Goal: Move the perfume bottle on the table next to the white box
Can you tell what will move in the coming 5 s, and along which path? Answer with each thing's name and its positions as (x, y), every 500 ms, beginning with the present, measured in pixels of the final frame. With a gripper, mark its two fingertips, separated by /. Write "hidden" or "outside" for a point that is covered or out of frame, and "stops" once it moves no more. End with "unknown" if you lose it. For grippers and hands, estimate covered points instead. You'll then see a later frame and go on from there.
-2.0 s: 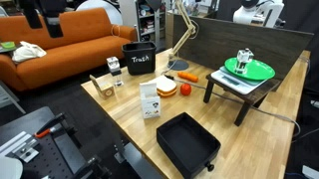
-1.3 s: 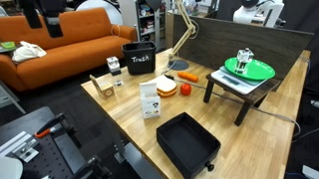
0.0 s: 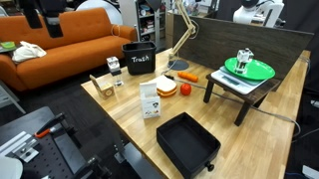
gripper: (57, 36)/(37, 28) (66, 36)/(45, 29) (99, 36)/(77, 34) (101, 36)/(79, 34) (100, 36)/(78, 34) (97, 28)/(74, 27) (105, 28)/(83, 27) (104, 28)/(82, 27) (96, 28)/(77, 23) stops

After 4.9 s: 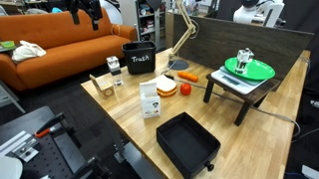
gripper: (96, 29)/(78, 24) (100, 36)/(86, 29) (103, 39)/(90, 32) (103, 40)/(91, 33) (114, 48)/(103, 43) (112, 52)/(102, 47) (111, 56)/(101, 51) (112, 61)/(103, 56) (114, 63)/(104, 57) (115, 65)/(108, 60) (116, 64)/(111, 61)

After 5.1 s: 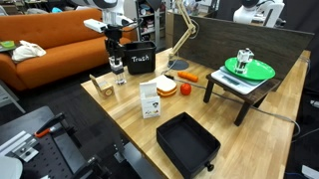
clear glass perfume bottle: (118, 70) (123, 62) (129, 60) (126, 66) (122, 72) (117, 78) (121, 75) (126, 72) (133, 70) (146, 68) (148, 64)
gripper: (117, 64)/(112, 61) (121, 56)/(116, 53) (127, 53)/(123, 50) (125, 57)/(122, 53) (120, 68)/(119, 64) (113, 71)/(114, 66) (110, 71)/(111, 65) (113, 70)/(114, 64) (129, 63)/(130, 56) (140, 62)/(142, 55) (141, 59)/(143, 52)

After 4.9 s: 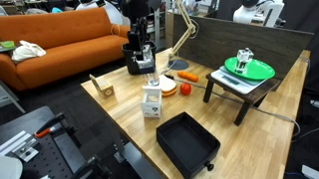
clear glass perfume bottle: (147, 66) (154, 54) (158, 60) (158, 60) (169, 67) (176, 72) (177, 78) (175, 84) (171, 89) (169, 92) (169, 92)
gripper: (141, 60)/(143, 53) (146, 44)/(147, 37) (149, 52)/(152, 44) (148, 52)/(152, 44) (155, 58)/(159, 51) (173, 65)/(174, 57) (174, 73)/(175, 65) (171, 79)/(172, 71) (168, 83)/(169, 76) (170, 84)/(171, 71) (172, 69)/(172, 55)

